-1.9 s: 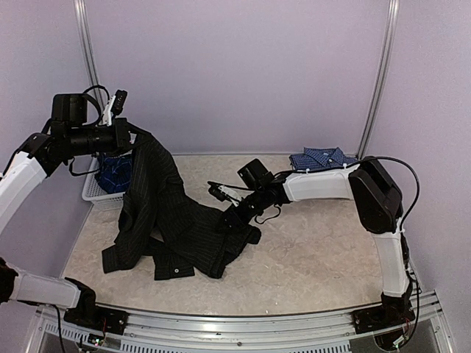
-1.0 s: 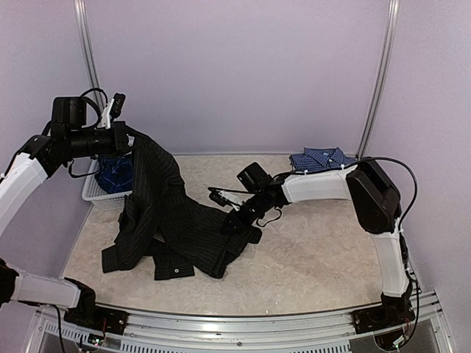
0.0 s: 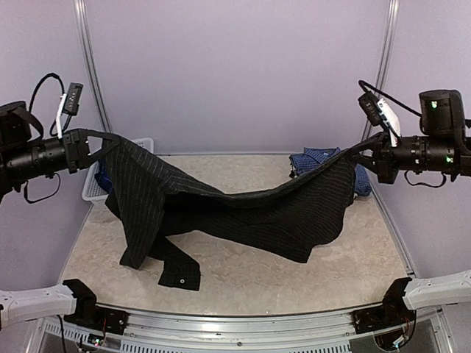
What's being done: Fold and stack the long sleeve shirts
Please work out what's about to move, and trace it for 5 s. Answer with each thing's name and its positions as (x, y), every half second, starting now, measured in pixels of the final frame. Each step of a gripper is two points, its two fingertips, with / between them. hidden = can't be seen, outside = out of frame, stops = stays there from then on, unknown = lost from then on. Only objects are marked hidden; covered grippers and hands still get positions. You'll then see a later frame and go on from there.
black pinstriped long sleeve shirt: (222, 213) (230, 219) (234, 227) (238, 231) stops
robot's left gripper: (119, 138)/(119, 138) (71, 130)/(71, 130) (156, 155)/(156, 155) (178, 173)/(178, 173) (169, 166)/(183, 160) (168, 163)/(186, 157) (177, 244)/(198, 247) (164, 276)/(189, 280) (154, 249)/(172, 249) (151, 257)/(165, 259) (152, 261)/(160, 263)
robot's right gripper: (348, 153)/(348, 153) (393, 144)/(394, 144) (332, 163)/(332, 163) (318, 168)/(318, 168) (318, 159)/(327, 155) (310, 174)/(328, 167) (288, 236)/(306, 226) (282, 243)/(300, 233) (278, 246)/(296, 237) stops

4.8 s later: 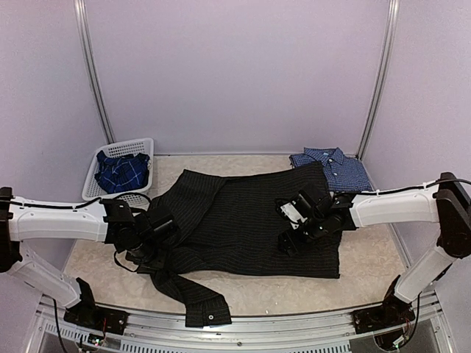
robot's left gripper: (152, 260)/(162, 262) (151, 260)/(157, 261) (149, 265)/(163, 269) (151, 268)/(165, 273) (157, 270)/(160, 271) (159, 258)/(159, 258) (151, 211)/(151, 211) (146, 189)/(146, 189) (155, 134)/(155, 134) (152, 136)/(152, 136) (150, 134)/(150, 134)
robot's right gripper: (278, 249)/(295, 239) (278, 250)/(295, 240) (277, 250)/(294, 240) (277, 251)/(294, 241) (272, 253)/(288, 242) (244, 271)/(257, 254) (195, 301)/(202, 275) (180, 307)/(183, 288) (160, 303)/(159, 295) (169, 303)/(170, 287) (153, 251)/(160, 240)

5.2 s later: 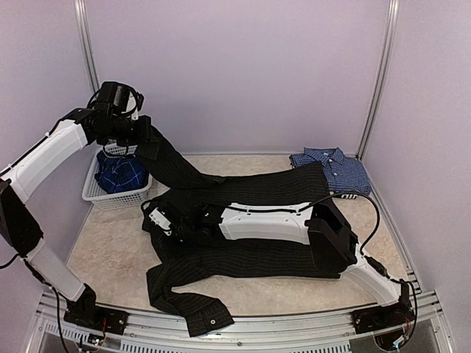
black pinstriped long sleeve shirt: (235, 226) (235, 227) (233, 231) (233, 234) (232, 237) stops
robot's left gripper: (151, 135)/(151, 135) (152, 141)/(152, 141) (153, 146)/(153, 146) (174, 136)/(174, 136) (176, 158)/(196, 156) (170, 193)/(195, 197) (157, 276)/(183, 282) (159, 297)/(165, 299) (167, 313)/(167, 313) (160, 283)/(176, 284) (154, 267)/(169, 264)
robot's right gripper: (162, 247)/(170, 238) (166, 260)/(172, 250) (154, 273)/(160, 261) (163, 269)/(174, 250) (189, 253)/(204, 233) (233, 262)/(250, 245) (280, 265)/(302, 252) (302, 282)/(325, 272) (301, 280)/(323, 271) (301, 279)/(323, 269) (292, 258)/(314, 254)

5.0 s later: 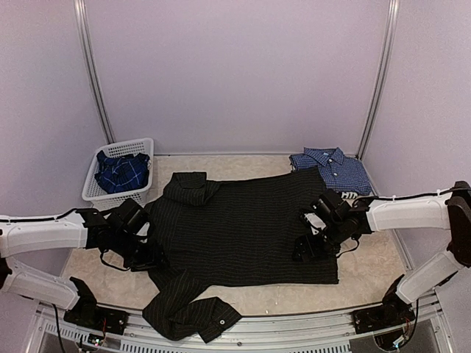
robot's left gripper: (154, 267)/(169, 264) (152, 276)/(168, 274) (138, 276)/(154, 275) (155, 273)/(172, 276) (142, 280)/(158, 285) (139, 276)/(155, 281) (169, 276)/(185, 281) (175, 288)/(190, 293) (187, 315)/(199, 329) (186, 321)/(191, 329) (186, 294)/(186, 294)
robot's right gripper: (292, 258)/(314, 254) (291, 255)/(312, 252) (301, 261)/(323, 257) (301, 261)/(323, 257) (303, 262)/(325, 258) (306, 263)/(327, 258) (315, 284)/(333, 275) (322, 286)/(331, 280) (326, 285)/(327, 284) stops

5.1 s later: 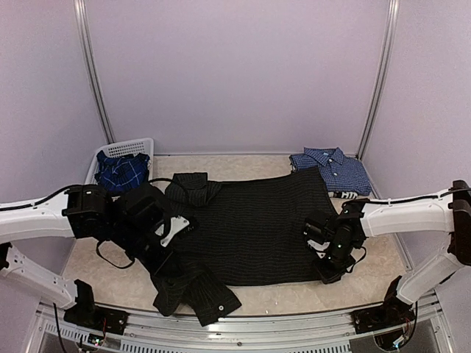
black pinstriped long sleeve shirt: (236, 235) (238, 229) (239, 220) (240, 219) (241, 218) (241, 218) (241, 218) (240, 218) stops
robot's left gripper: (183, 274)/(183, 274) (173, 217)/(173, 217) (179, 178)/(179, 178) (187, 166)/(187, 166) (191, 175)/(191, 175) (182, 164)/(192, 163) (178, 210)/(194, 212) (176, 222)/(184, 224) (159, 219)/(164, 218) (161, 215)/(178, 215) (182, 192)/(197, 193)
robot's right gripper: (325, 280)/(325, 280) (320, 266)/(321, 266) (320, 248)/(320, 248) (322, 231)/(322, 230) (320, 231)/(321, 230) (319, 221)/(326, 217) (301, 214)/(313, 208) (293, 218)/(304, 213) (292, 224)/(303, 220) (293, 228)/(303, 223) (293, 231)/(303, 226)

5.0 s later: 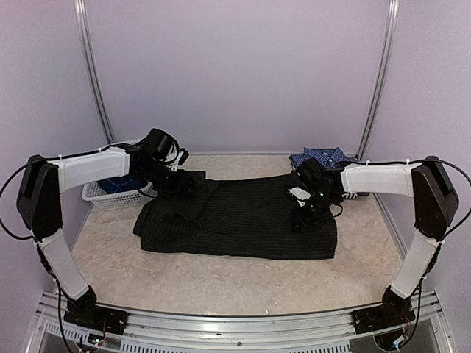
robot's left gripper: (180, 191)/(196, 192) (192, 204)/(208, 209) (195, 209)/(198, 210) (194, 192)/(194, 192) (211, 207)/(211, 208) (209, 210)/(210, 211) (207, 208)/(209, 209) (206, 213)/(207, 214) (200, 214)/(203, 216) (179, 202)/(190, 201) (175, 211)/(186, 206)
robot's right gripper: (293, 231)/(303, 226) (293, 234)/(304, 229) (293, 235)/(303, 231) (294, 235)/(304, 231) (264, 205)/(275, 202) (227, 211)/(238, 210) (213, 200)/(221, 207) (204, 193)/(206, 205) (202, 207)/(208, 215) (202, 212)/(209, 216) (194, 227)/(201, 229)

